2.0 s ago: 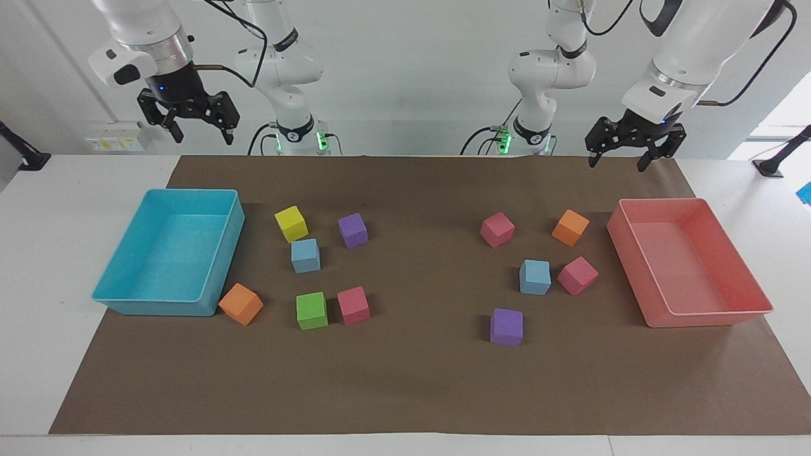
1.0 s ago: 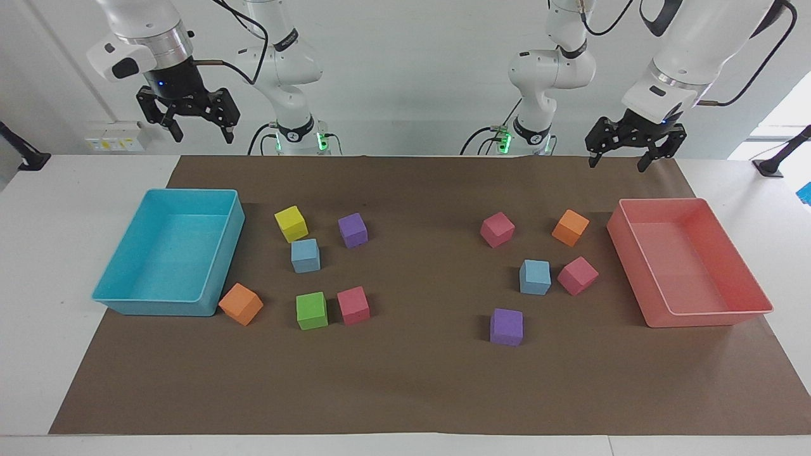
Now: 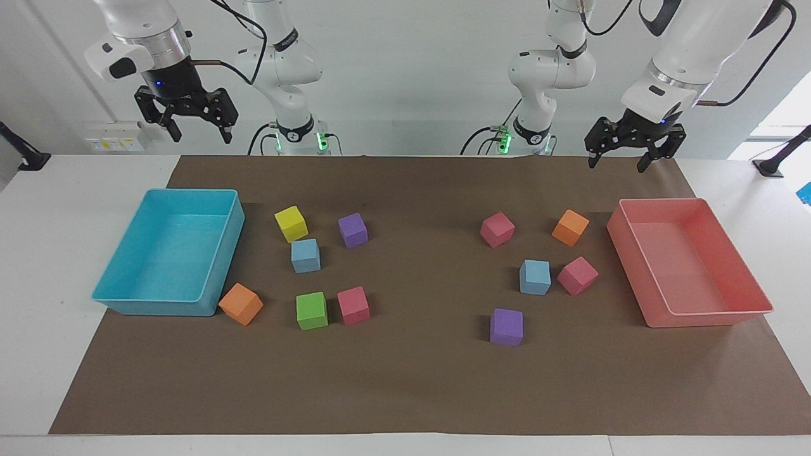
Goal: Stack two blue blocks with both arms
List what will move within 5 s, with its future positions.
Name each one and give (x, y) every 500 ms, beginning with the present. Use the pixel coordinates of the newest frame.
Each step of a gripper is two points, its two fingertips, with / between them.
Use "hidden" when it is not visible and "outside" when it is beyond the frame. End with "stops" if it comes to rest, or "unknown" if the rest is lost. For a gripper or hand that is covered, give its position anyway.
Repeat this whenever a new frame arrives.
blue block: (305, 256) (305, 256) (305, 256) (305, 256) (305, 256) (305, 256) (305, 256) (302, 259) (298, 251) (348, 246) (395, 257)
robot's right gripper: (180, 139)/(226, 140) (182, 140)/(229, 142) (220, 180)/(266, 179) (259, 225)/(298, 217) (277, 246)/(312, 234) (286, 258)/(318, 246) (292, 261)/(322, 248) (292, 264)/(314, 256) (289, 252)/(312, 246) (336, 245)/(358, 239) (387, 260)/(408, 256)

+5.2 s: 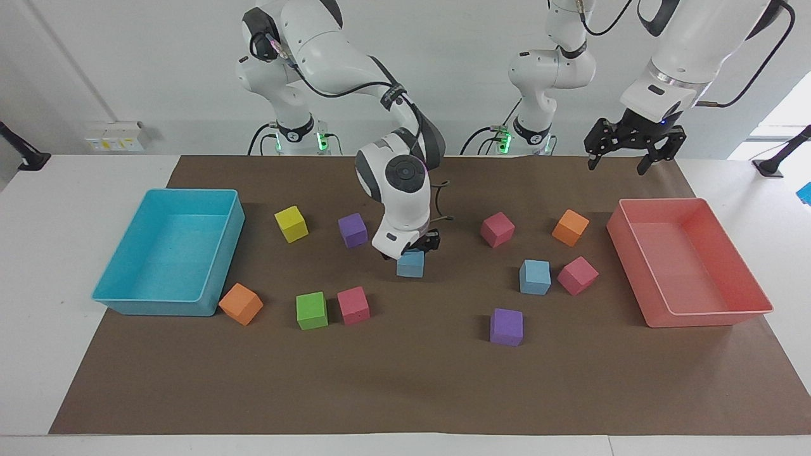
blue block: (411, 261) (424, 266) stops
robot's left gripper: (594, 167)/(640, 171) (594, 167)/(639, 171) (592, 167)/(638, 171) (591, 167)/(637, 171) (587, 170)/(633, 175) (565, 194)/(609, 200) (556, 217)/(598, 223) (537, 249)/(576, 256) (529, 272)/(566, 278) (524, 274)/(560, 279) (519, 272)/(554, 277)
robot's right gripper: (398, 262)/(419, 258) (413, 268)/(434, 264) (415, 271)/(435, 264) (415, 271)/(434, 265) (408, 272)/(440, 262) (404, 267)/(438, 256) (376, 255)/(413, 247) (374, 265)/(402, 254) (390, 264)/(397, 261) (396, 263)/(396, 263) (400, 268)/(400, 268)

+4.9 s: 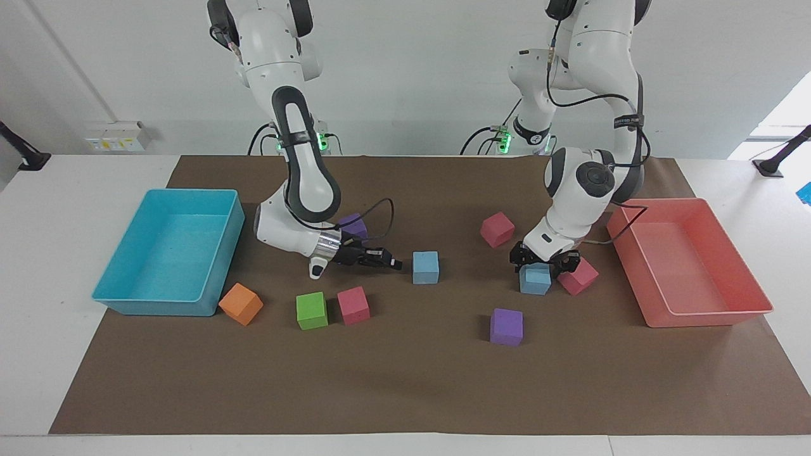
blue block: (535, 277) (535, 277) (537, 271) (541, 262) (500, 250) (460, 247) (433, 251) (426, 254) stops
robot's left gripper: (519, 272)/(554, 277) (519, 273)/(553, 278) (524, 276)/(545, 279) (528, 261)/(551, 262) (485, 249)/(507, 248) (446, 246)/(469, 246) (420, 253)/(442, 252) stops

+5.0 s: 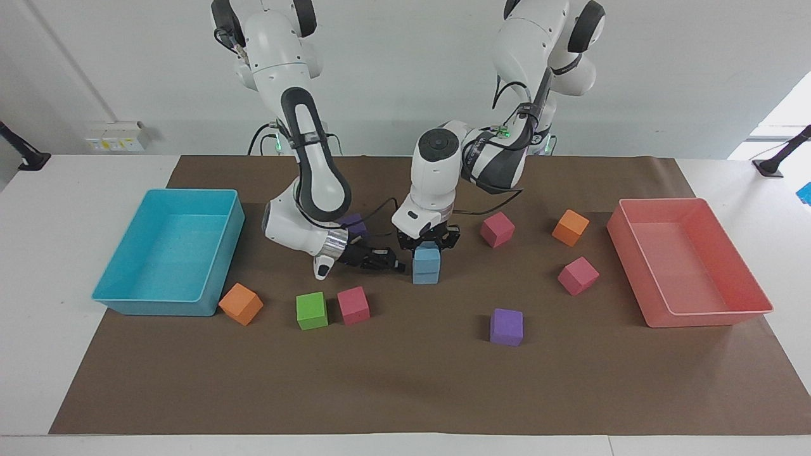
robot's left gripper: (415, 257)/(437, 256) (416, 257)/(437, 256) (416, 257)/(437, 256) (413, 256)/(441, 255) (408, 254)/(444, 252) (416, 242)/(453, 241) (464, 211)/(503, 209) (509, 201)/(549, 200) (555, 194)/(596, 192) (591, 185)/(638, 190) (592, 169)/(639, 174)
robot's right gripper: (403, 270)/(403, 270) (403, 270)/(403, 270) (403, 270)/(403, 270) (403, 270)/(403, 270) (402, 271)/(403, 271) (400, 273)/(400, 273) (392, 273)/(397, 271) (352, 272)/(376, 265) (305, 261)/(338, 256) (245, 242)/(285, 238) (227, 198)/(270, 196)

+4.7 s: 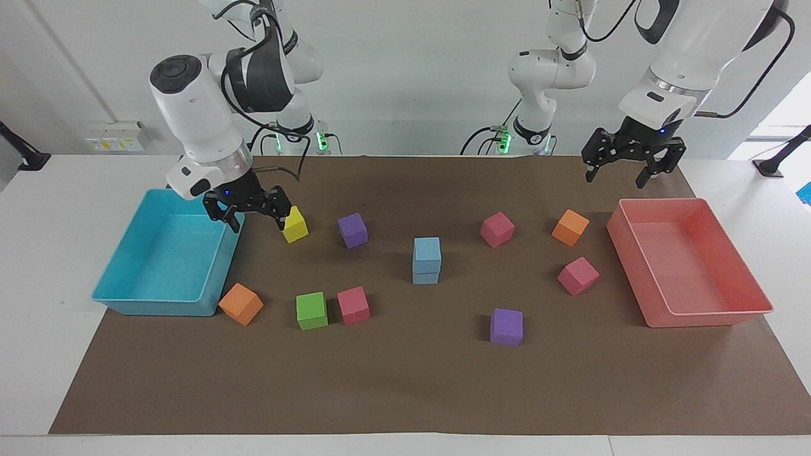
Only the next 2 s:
robot's left gripper: (592, 178)/(639, 183) (590, 166)/(637, 171) stops
robot's right gripper: (238, 228)/(280, 227) (212, 177)/(257, 177) (189, 147)/(234, 149) (181, 139)/(227, 141) (180, 139)/(227, 140)

